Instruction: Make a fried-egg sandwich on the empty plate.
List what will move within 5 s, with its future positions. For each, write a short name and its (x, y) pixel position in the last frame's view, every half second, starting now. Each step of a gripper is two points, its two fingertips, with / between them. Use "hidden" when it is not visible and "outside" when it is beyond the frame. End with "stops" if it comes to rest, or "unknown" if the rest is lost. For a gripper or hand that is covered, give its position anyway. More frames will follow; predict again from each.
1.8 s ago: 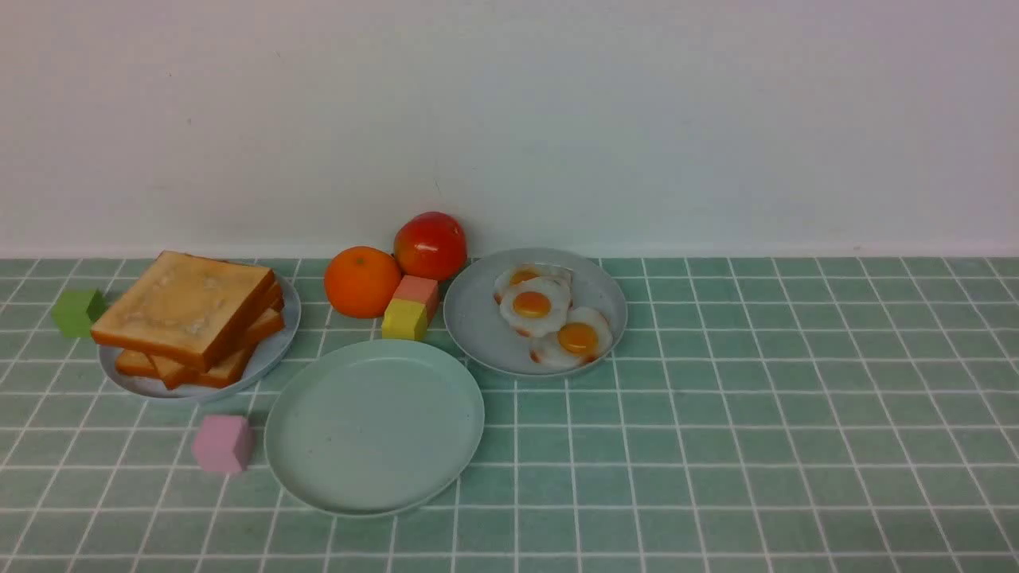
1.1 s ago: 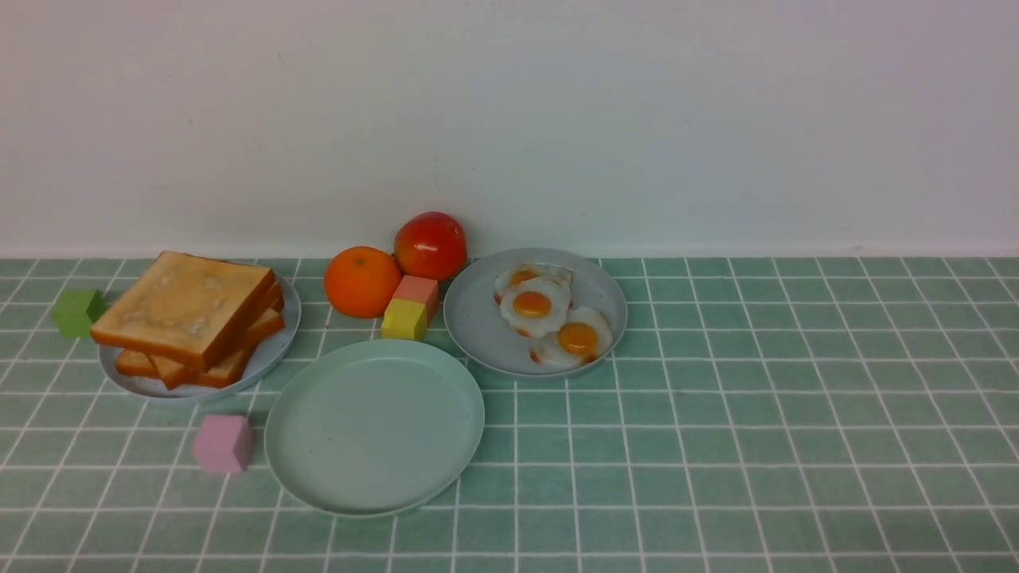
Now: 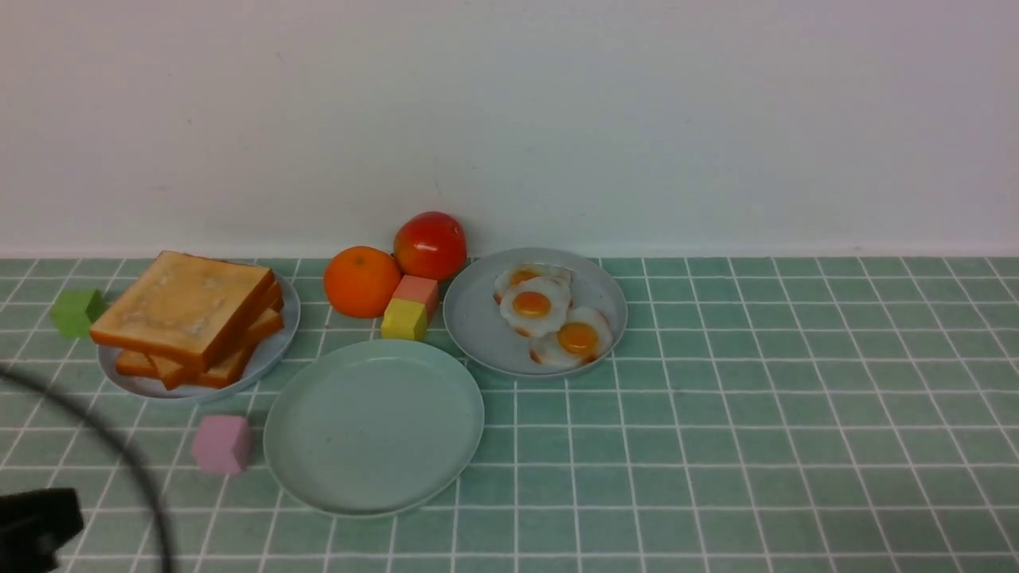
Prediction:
toast slice: (185, 307) (185, 307) (185, 307) (185, 307) (185, 307) (182, 312) (205, 295) (282, 331) (373, 416) (379, 431) (379, 431)
robot's left gripper: (49, 505)/(49, 505) (151, 362)/(151, 362) (205, 313)/(212, 315) (190, 321)/(236, 346) (201, 334)/(228, 349) (198, 332)/(223, 344) (174, 289)/(199, 300) (356, 392)/(378, 409) (385, 414)/(404, 432) (380, 330)/(430, 361) (116, 429)/(116, 429)
robot's right gripper: outside outside (1000, 441)/(1002, 439) (979, 435)/(981, 432) (972, 441)/(975, 437) (972, 443)/(976, 438) (974, 452)/(979, 446) (973, 452)/(979, 445) (972, 467)/(985, 452) (821, 396)/(865, 366) (611, 342)/(644, 338)

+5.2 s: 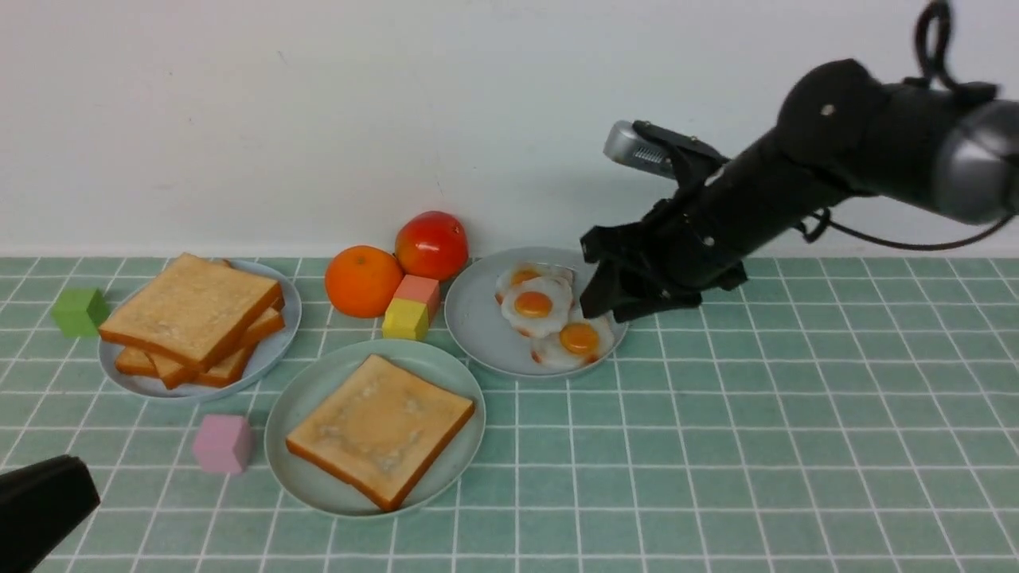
fried egg: (533, 304) (533, 304) (533, 304) (533, 304) (533, 307) (541, 306) (479, 272) (398, 368) (373, 405) stops
robot's left gripper: (79, 482)/(79, 482) (129, 458)/(129, 458) (143, 445)/(143, 445) (143, 445)/(143, 445) (143, 445)/(143, 445) (142, 448)/(143, 449) (91, 488)/(92, 489) (86, 490)/(89, 491) (85, 489)/(90, 492) (188, 509)/(192, 510) (274, 365)/(274, 365)
robot's right gripper: (585, 306)/(615, 310) (566, 272)/(594, 277) (553, 275)/(581, 282) (547, 285)/(574, 292) (552, 294)/(571, 299) (567, 276)/(574, 278) (512, 228)/(519, 230) (395, 357)/(403, 357) (387, 365)/(424, 367) (580, 192)/(583, 191) (810, 308)/(812, 307)

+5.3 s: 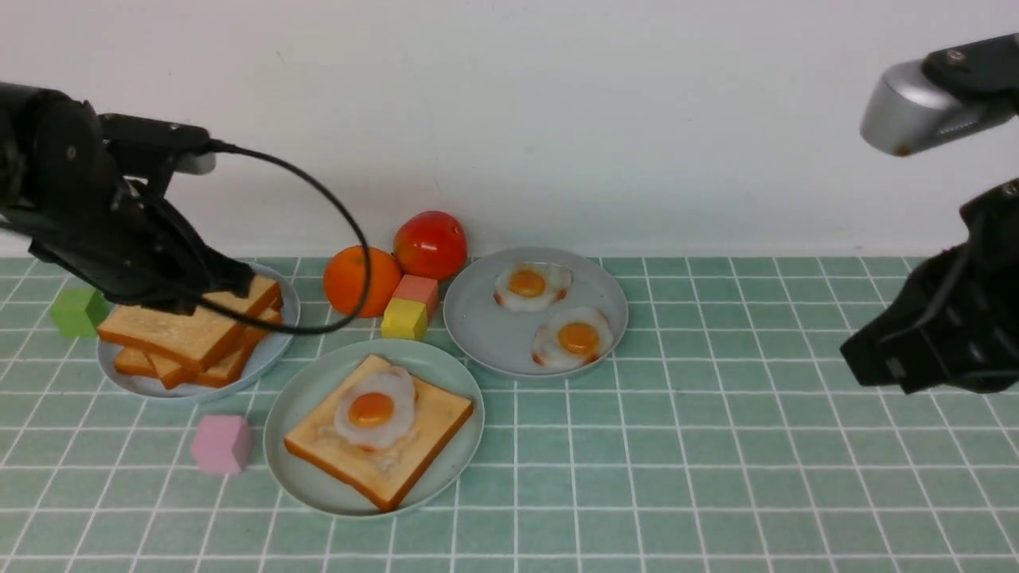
toast slice: (191, 315) (191, 315) (191, 315) (181, 296) (347, 382) (357, 401) (360, 419) (373, 423) stops
robot's left gripper: (192, 302)/(195, 302) (194, 318)/(238, 340) (208, 332)/(228, 344) (196, 300)/(205, 305) (362, 387)/(370, 395) (377, 411)/(384, 418) (384, 428)/(392, 435) (396, 432)/(407, 442) (400, 423)/(438, 452) (323, 299)/(323, 299) (105, 521)/(105, 521)
robot's right gripper: (857, 359)/(860, 358) (858, 358)/(862, 355) (839, 372)/(844, 369) (840, 381)/(846, 377) (842, 400)/(850, 394) (874, 403)/(883, 395) (875, 402)/(883, 395) (872, 399)/(882, 391) (872, 399)/(882, 390) outside outside

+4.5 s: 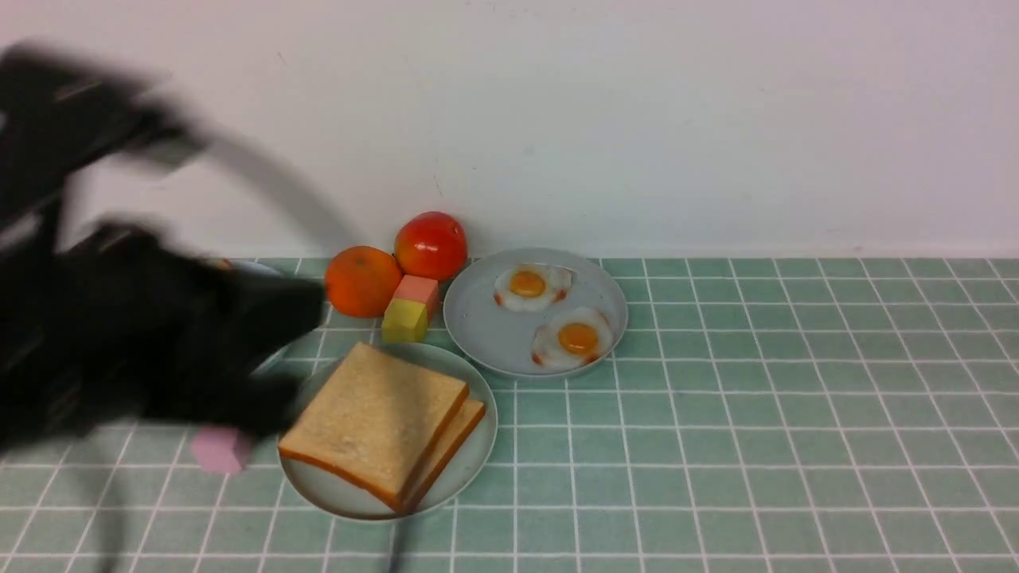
robot's left gripper: (323, 299)/(323, 299) (105, 521)/(105, 521) (131, 568)/(131, 568) outside outside outside outside (2, 514)/(2, 514) outside stops

